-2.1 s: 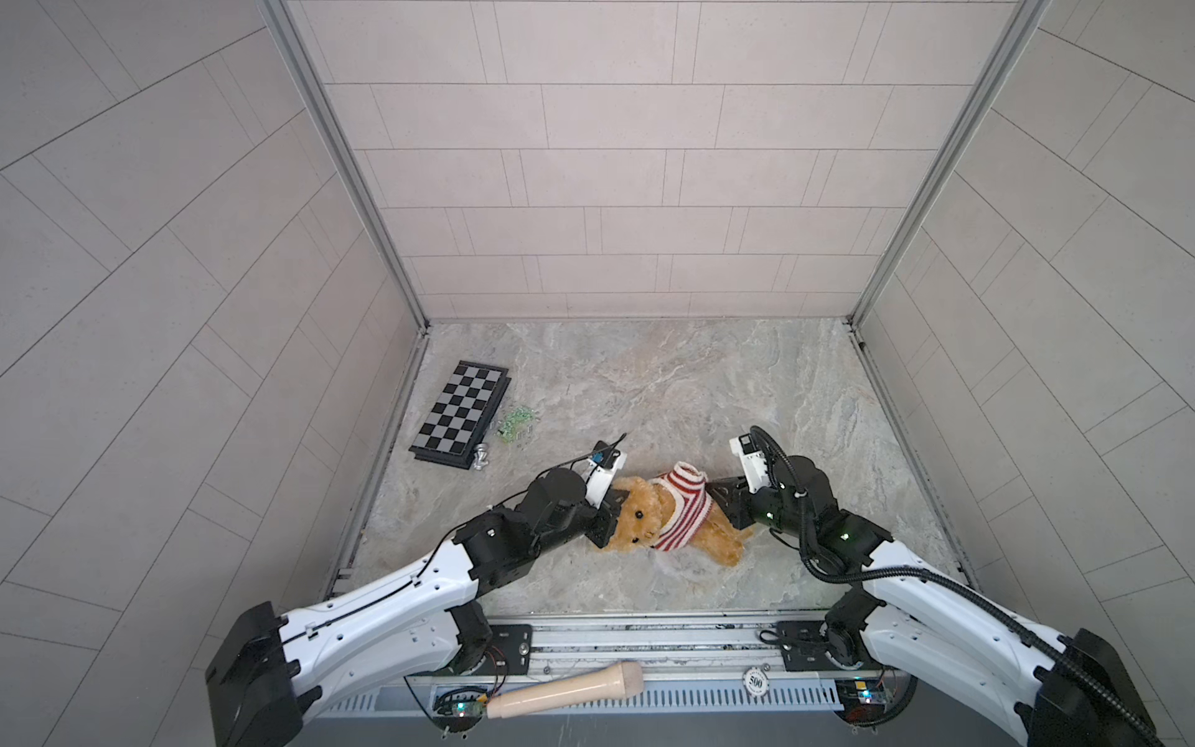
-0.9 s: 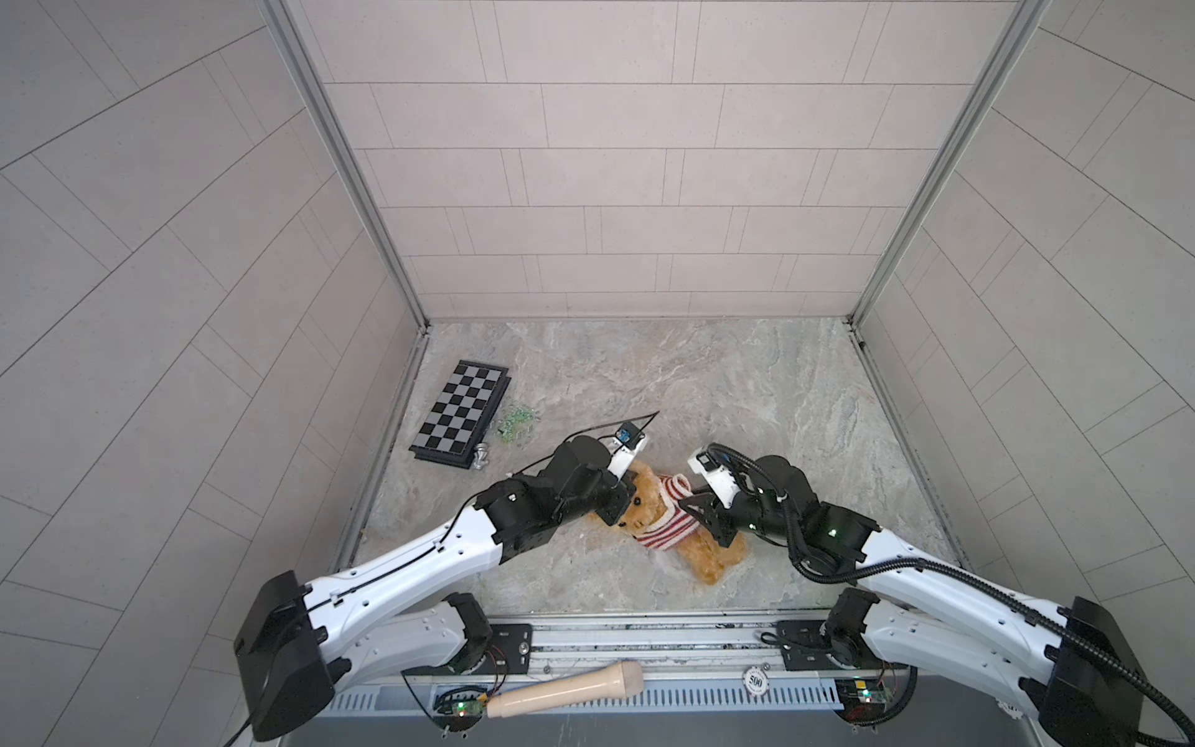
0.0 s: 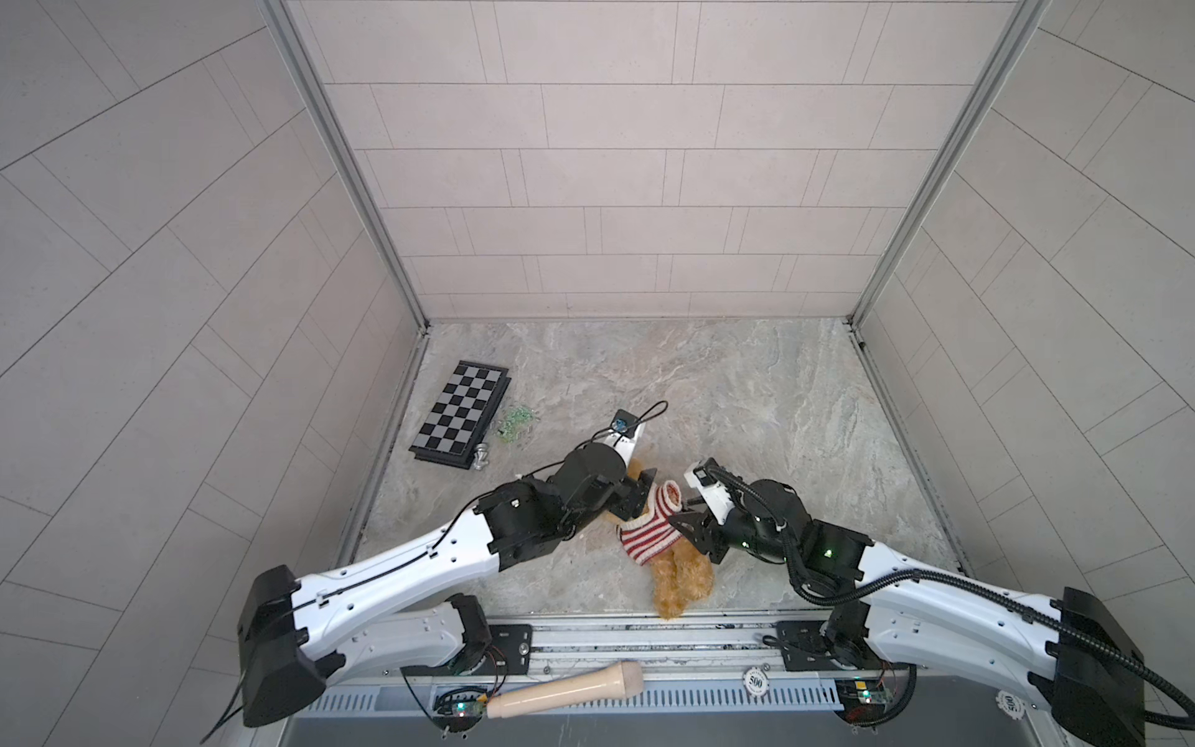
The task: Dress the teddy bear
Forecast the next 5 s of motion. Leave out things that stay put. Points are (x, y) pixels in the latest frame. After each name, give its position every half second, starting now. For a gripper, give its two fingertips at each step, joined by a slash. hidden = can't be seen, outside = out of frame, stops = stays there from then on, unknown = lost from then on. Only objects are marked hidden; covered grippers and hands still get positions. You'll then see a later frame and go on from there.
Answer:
brown teddy bear: (657, 532) (654, 527) (658, 518) (662, 509) (664, 502) stops
left gripper: (655, 474)/(648, 500) (652, 534)/(644, 549) (656, 535)/(649, 550) (661, 537)/(654, 550) (665, 538)/(657, 551) (665, 536)/(657, 549) stops
right gripper: (667, 517)/(672, 525) (672, 523)/(678, 530) (684, 518)/(683, 528) (695, 514)/(688, 526) (702, 509)/(692, 524) (692, 505)/(686, 518) (682, 501)/(681, 512) stops

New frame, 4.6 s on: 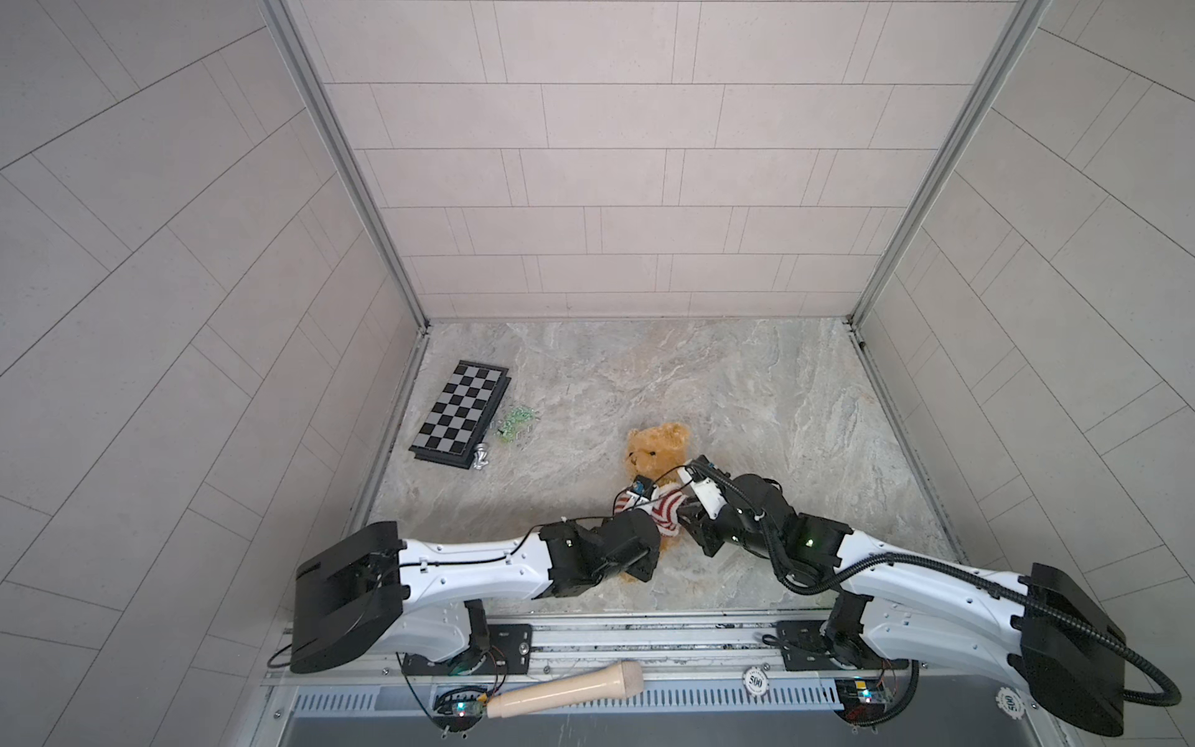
brown teddy bear: (654, 499) (656, 500) (658, 501) (661, 502) (671, 506) stops
red and white striped sweater: (652, 508) (654, 507) (657, 505) (659, 504) (670, 510) stops

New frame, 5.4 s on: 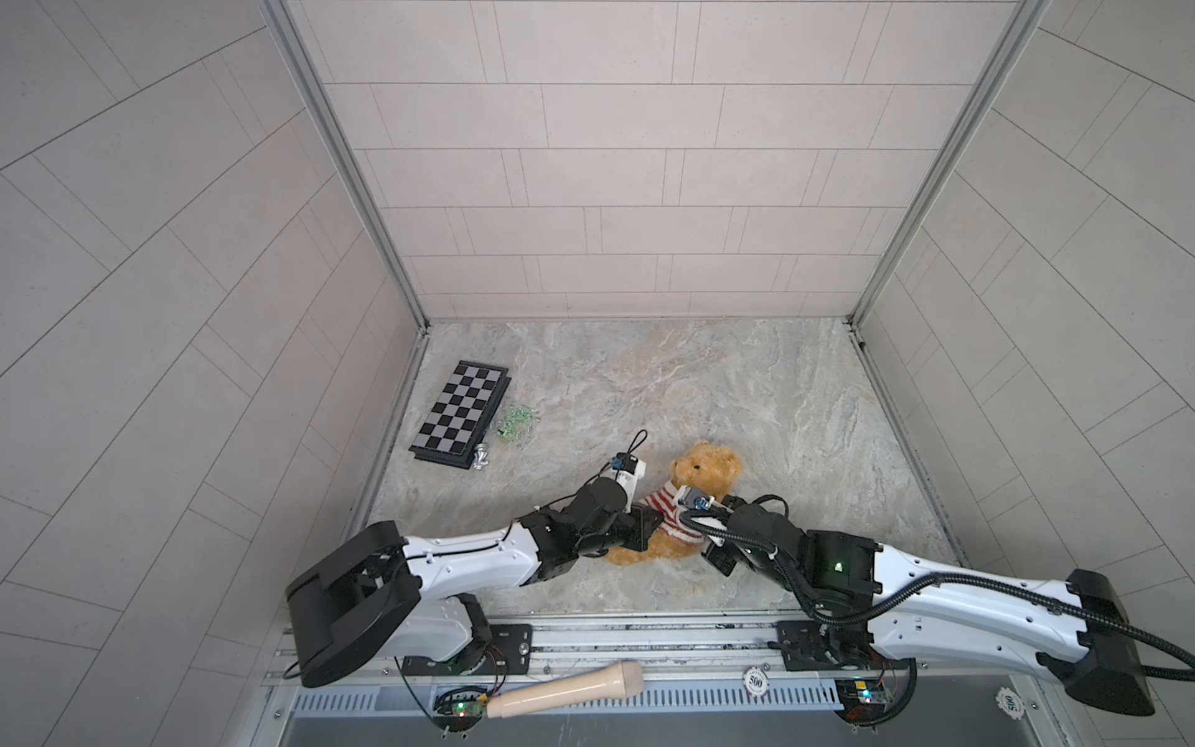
left gripper: (663, 514)/(659, 521) (660, 510)/(658, 518) (664, 509)/(661, 519) (672, 512)/(668, 521) (668, 504)/(667, 514) (667, 504)/(665, 514) (665, 506)/(663, 515) (665, 504)/(663, 512) (665, 501)/(663, 509) (656, 479)/(651, 493) (671, 482)/(666, 496)
right gripper: (689, 519)/(687, 532) (688, 510)/(686, 519) (686, 504)/(685, 511) (685, 500)/(683, 508) (689, 497)/(685, 502) (687, 489)/(685, 497) (693, 493)/(691, 500) (696, 501)/(693, 508) (699, 509)/(696, 516) (702, 512)/(698, 519) (717, 513)/(713, 521)

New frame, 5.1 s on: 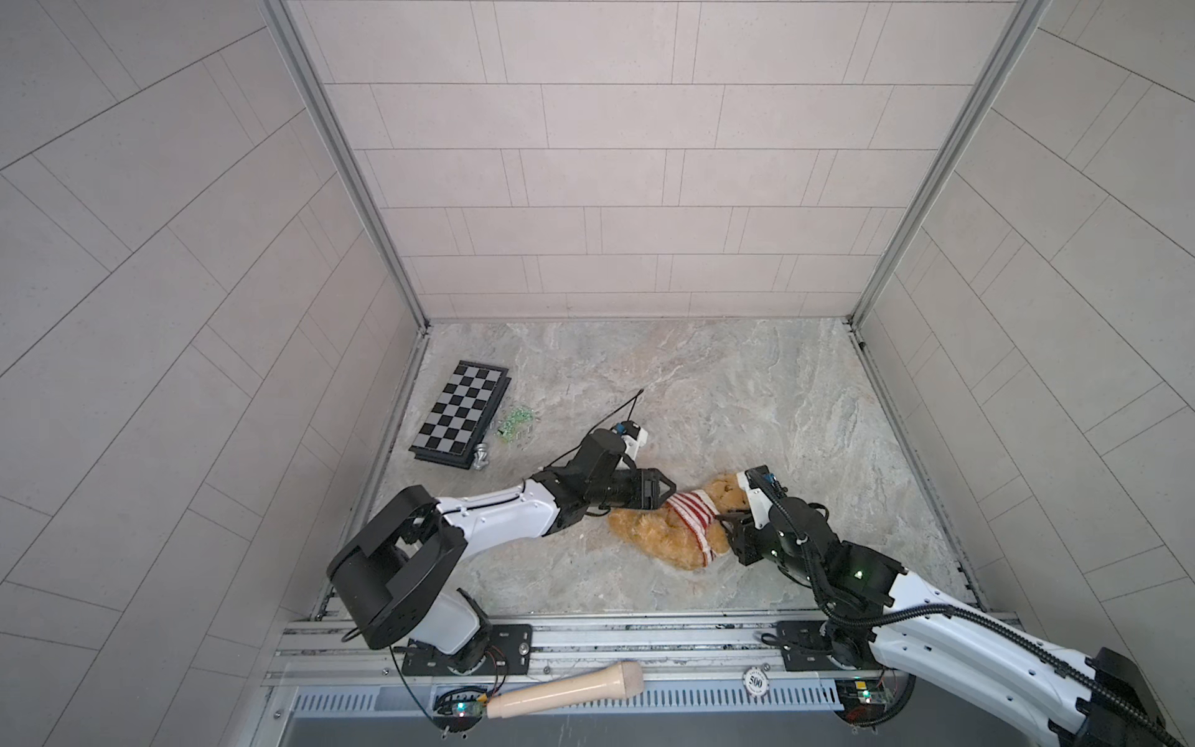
brown teddy bear: (687, 521) (689, 521) (694, 524) (698, 525) (704, 523) (697, 511) (659, 482) (647, 495) (645, 504) (636, 506) (625, 505)
red and white striped sweater: (696, 521) (699, 521) (705, 521) (708, 521) (711, 520) (703, 505) (663, 465) (640, 474) (640, 493) (631, 489) (622, 488)
left gripper: (676, 484)/(670, 497) (684, 488)/(677, 501) (699, 503)/(695, 515) (705, 504)/(702, 515) (704, 502)/(700, 513) (696, 492)/(692, 503) (668, 474)/(663, 491) (689, 507)/(680, 523) (692, 534)/(683, 553) (687, 529)/(673, 550) (662, 512)/(651, 531)
right gripper: (721, 514)/(717, 521) (721, 512)/(717, 519) (724, 512)/(720, 519) (727, 512)/(723, 519) (729, 510)/(726, 518) (736, 501)/(731, 511) (751, 484)/(734, 493) (747, 474)/(729, 482) (740, 461)/(723, 468) (726, 452)/(708, 463) (693, 434)/(676, 444)

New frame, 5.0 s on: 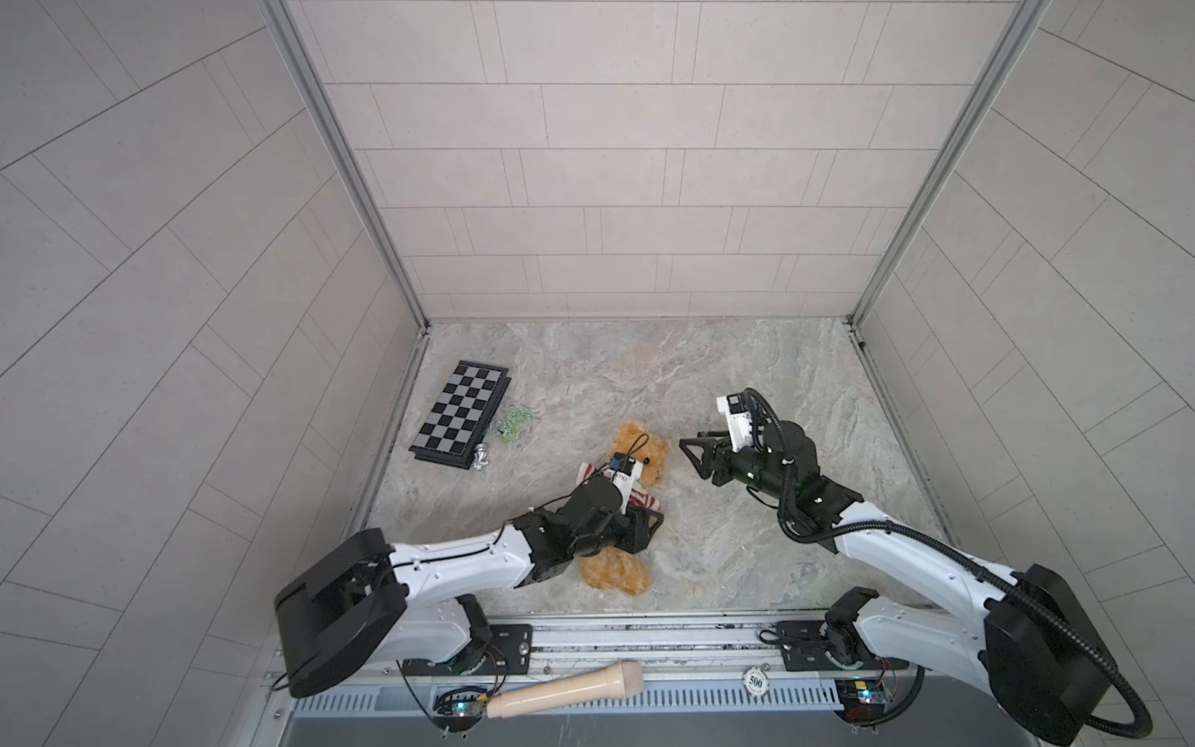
brown teddy bear: (625, 506) (621, 501) (624, 502) (622, 501) (620, 499) (622, 497) (629, 498) (630, 480) (632, 475) (636, 491) (639, 507)
red and white striped sweater: (624, 489) (618, 484) (622, 485) (618, 484) (620, 484) (625, 482) (631, 485) (631, 466) (634, 460) (641, 477) (649, 494)
left gripper: (663, 514)/(652, 534) (659, 504)/(649, 521) (664, 508)/(653, 526) (660, 506)/(648, 523) (607, 485)/(601, 499) (612, 475)/(606, 490) (618, 483)/(612, 495) (627, 478)/(620, 491) (635, 482)/(627, 497) (640, 502)/(631, 517) (644, 522)/(635, 537)
right gripper: (696, 433)/(680, 443) (668, 445)/(654, 458) (656, 462)/(647, 473) (661, 461)/(651, 471) (671, 472)/(662, 481) (674, 472)/(665, 482) (674, 472)/(665, 480) (692, 454)/(677, 466) (703, 446)/(685, 460) (699, 456)/(685, 467) (696, 465)/(685, 474)

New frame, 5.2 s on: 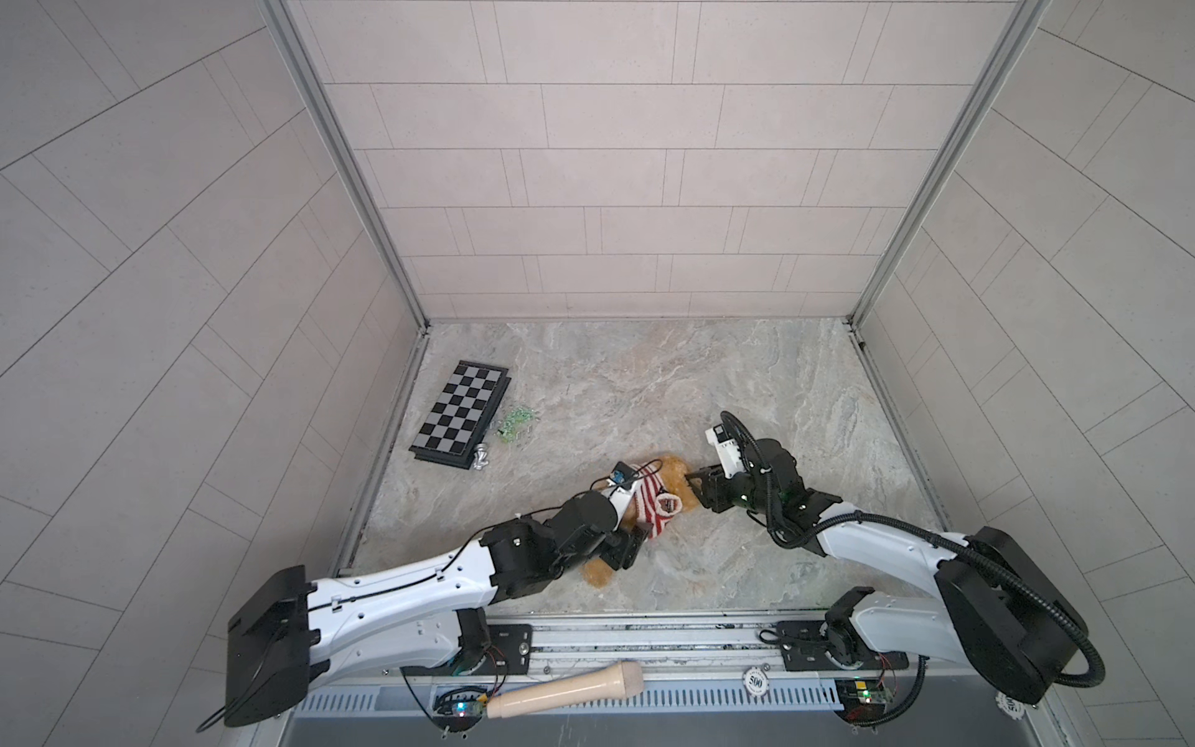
red and white striped sweater: (652, 500) (652, 502) (660, 502) (662, 502) (661, 502) (659, 502) (658, 498) (656, 493) (655, 489) (658, 484) (665, 480)
left gripper: (646, 530)/(637, 545) (640, 509)/(634, 525) (644, 505)/(638, 518) (646, 502)/(640, 515) (646, 502)/(641, 515) (648, 502)/(642, 515) (649, 503)/(644, 515) (651, 504)/(645, 515) (650, 503)/(645, 514) (652, 505)/(645, 517) (661, 512)/(652, 525)
right gripper: (695, 469)/(685, 476) (698, 467)/(686, 475) (707, 476)/(694, 487) (703, 491)/(689, 501) (689, 503)/(678, 514) (680, 517)/(672, 530) (678, 511)/(672, 524) (677, 505)/(671, 517) (675, 498)/(670, 508) (679, 486)/(674, 496) (685, 482)/(682, 491)

